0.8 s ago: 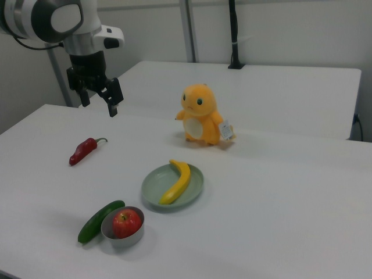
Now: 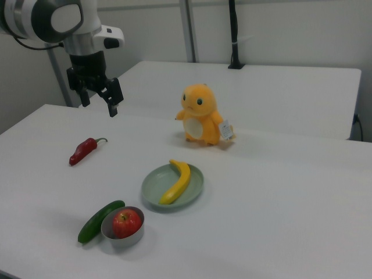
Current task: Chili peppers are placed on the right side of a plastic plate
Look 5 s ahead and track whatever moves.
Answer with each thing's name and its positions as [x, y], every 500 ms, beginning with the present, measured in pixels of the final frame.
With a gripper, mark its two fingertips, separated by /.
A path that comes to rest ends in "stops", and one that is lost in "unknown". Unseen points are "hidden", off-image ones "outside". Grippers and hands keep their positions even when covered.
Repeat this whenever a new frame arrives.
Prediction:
red chili pepper: [84, 150] [84, 150] [84, 150] [84, 150] [84, 150] [84, 150] [84, 150] [84, 150] [86, 150] [86, 142] [84, 127]
gripper: [113, 115]/[88, 106] [113, 115]/[88, 106] [111, 116]/[86, 107] [97, 99]/[72, 92] [82, 107]/[61, 101] [84, 128]/[65, 124] [85, 143]/[68, 140] [90, 150]/[73, 146] [87, 151]/[80, 149] [87, 150]/[80, 149] [84, 130]/[78, 128]

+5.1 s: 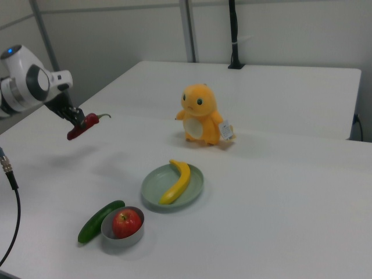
red chili pepper: [84, 126] [104, 121] [124, 116] [160, 125] [218, 155] [223, 171] [221, 185] [221, 189] stops
gripper: [84, 127]/[78, 125] [73, 108]/[67, 105] [98, 105]/[90, 103] [162, 123]/[152, 122] [221, 152]/[210, 152] [234, 181]/[224, 183] [227, 190]/[217, 192] [229, 184]/[204, 187] [205, 144]/[177, 142] [140, 122]/[115, 114] [117, 117]/[92, 108]

